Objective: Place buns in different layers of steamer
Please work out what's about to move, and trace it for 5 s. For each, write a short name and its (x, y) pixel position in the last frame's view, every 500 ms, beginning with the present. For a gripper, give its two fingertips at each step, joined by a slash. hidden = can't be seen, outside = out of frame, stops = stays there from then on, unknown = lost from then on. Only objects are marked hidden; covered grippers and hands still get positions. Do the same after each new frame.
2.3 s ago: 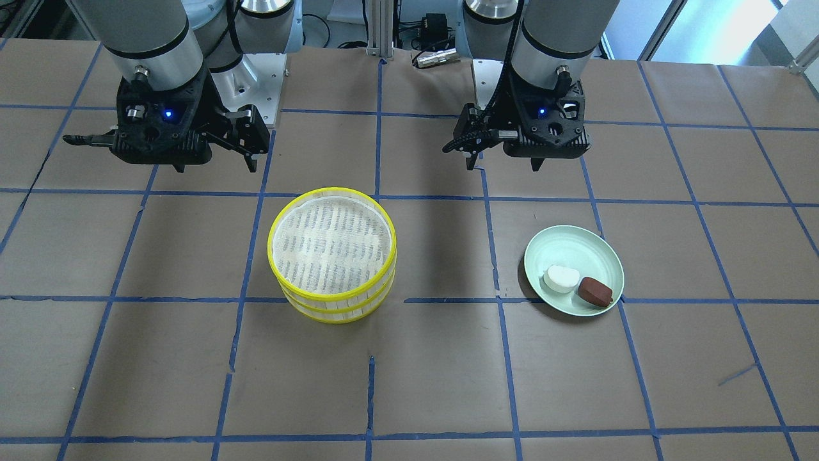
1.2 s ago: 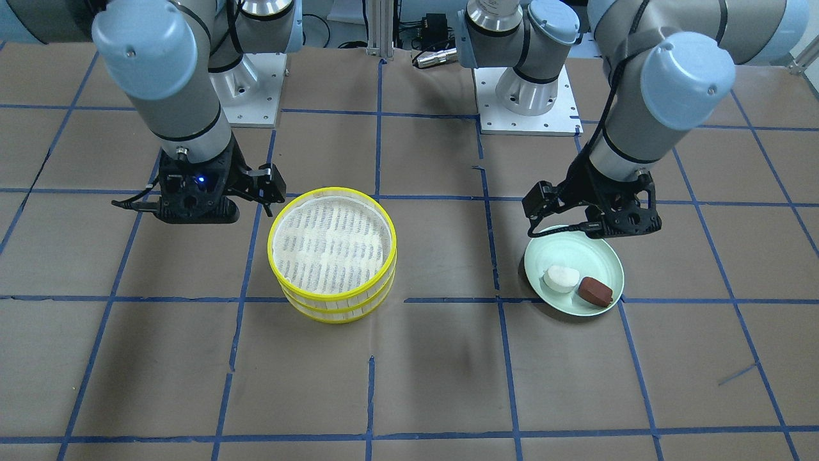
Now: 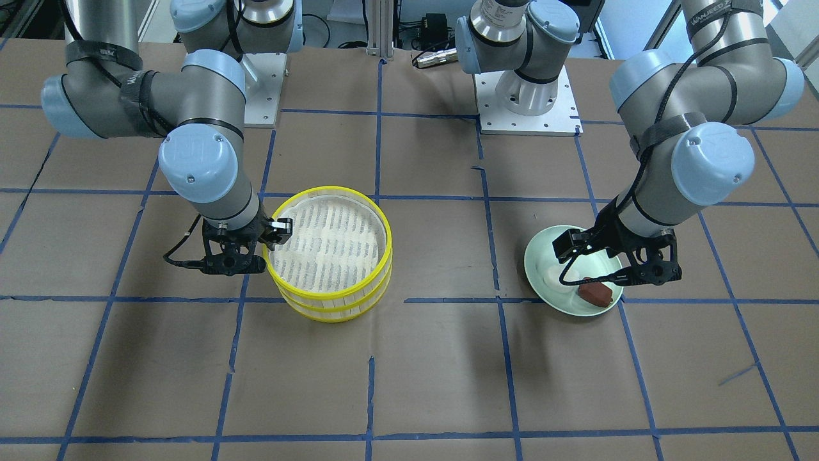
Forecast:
yellow-rimmed steamer layer: (328, 247) (321, 243) (302, 236) (271, 229) (247, 223) (241, 222) (235, 220) (234, 218) (238, 216) (254, 214) (270, 211)
white bun: (561, 278) (561, 278) (561, 278) (561, 278) (553, 278) (523, 279) (435, 265) hidden hidden hidden hidden
robot's left gripper: (606, 252)/(560, 258) (594, 262)/(556, 274) (579, 273)/(552, 297) (571, 269)/(547, 293) (567, 278)/(558, 286) (552, 277)/(550, 279) (433, 259)/(430, 260) (348, 243)/(344, 244) (365, 240)/(332, 251) (375, 239)/(334, 254) (464, 269)/(428, 293)
robot's right gripper: (278, 244)/(247, 244) (262, 243)/(258, 243) (243, 232)/(238, 233) (195, 218)/(190, 218) (182, 216)/(177, 216) (175, 216)/(169, 216) (169, 214)/(163, 213) (167, 210)/(161, 210) (169, 209)/(164, 209) (170, 209)/(165, 209) (202, 208)/(196, 208)

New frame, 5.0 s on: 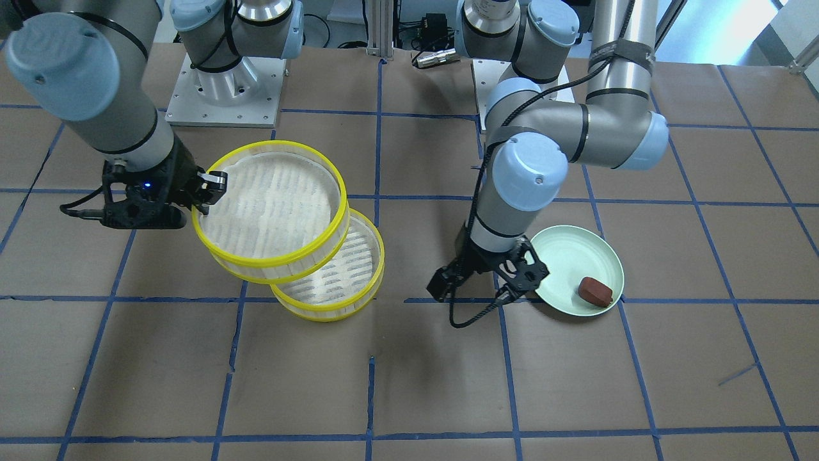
yellow-rimmed steamer layer: (271, 211) (295, 217) (319, 224) (325, 231) (324, 239) (322, 242) stops
brown bun: (595, 292) (595, 292) (595, 292) (596, 293) (598, 294) (600, 293) (603, 292) (588, 271) (565, 238) (540, 208) (490, 217)
robot's left gripper: (476, 271)/(440, 296) (591, 282)/(558, 311) (606, 276)/(578, 305) (594, 276)/(569, 300) (588, 285)/(580, 294) (588, 288)/(586, 290) (590, 287)/(588, 289) (598, 261)/(596, 263) (561, 210)/(557, 212) (534, 196)/(531, 198) (530, 196)/(527, 198)
robot's right gripper: (207, 209)/(202, 209) (246, 218)/(241, 218) (268, 224)/(263, 224) (271, 226)/(266, 227) (265, 238)/(260, 238) (260, 246)/(256, 246) (261, 243)/(257, 243) (262, 243)/(257, 243) (261, 243)/(257, 244) (262, 244)/(258, 244) (273, 244)/(249, 244)

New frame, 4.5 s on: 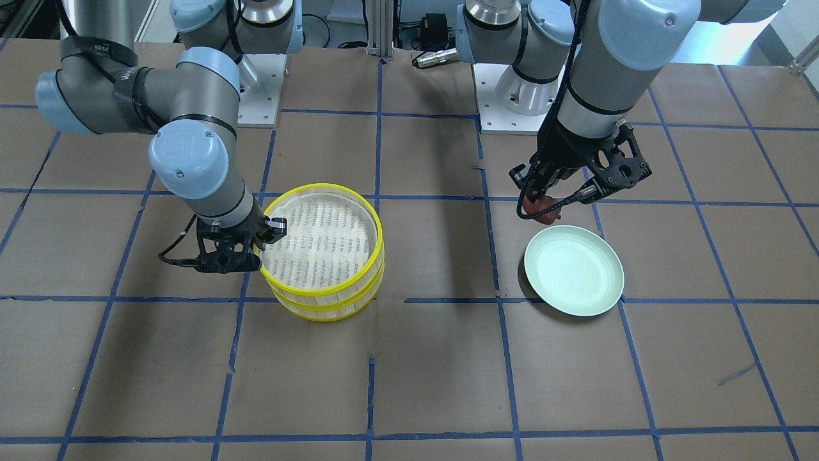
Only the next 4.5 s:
brown bun: (543, 207) (493, 216) (444, 225) (398, 233) (373, 235) (351, 237) (332, 240) (325, 241) stops
robot's left gripper: (535, 197)/(532, 198) (531, 196)/(527, 198) (489, 200)/(485, 202) (378, 220)/(375, 221) (343, 220)/(334, 224) (361, 211)/(317, 226) (393, 210)/(346, 227) (502, 181)/(445, 190) (562, 180)/(500, 178) (562, 184)/(501, 181)
robot's right gripper: (262, 244)/(258, 244) (272, 244)/(251, 244) (264, 218)/(210, 218) (226, 169)/(165, 165) (218, 165)/(154, 161) (219, 166)/(154, 162) (217, 168)/(152, 164) (217, 168)/(152, 164) (211, 170)/(144, 167) (210, 170)/(142, 167)

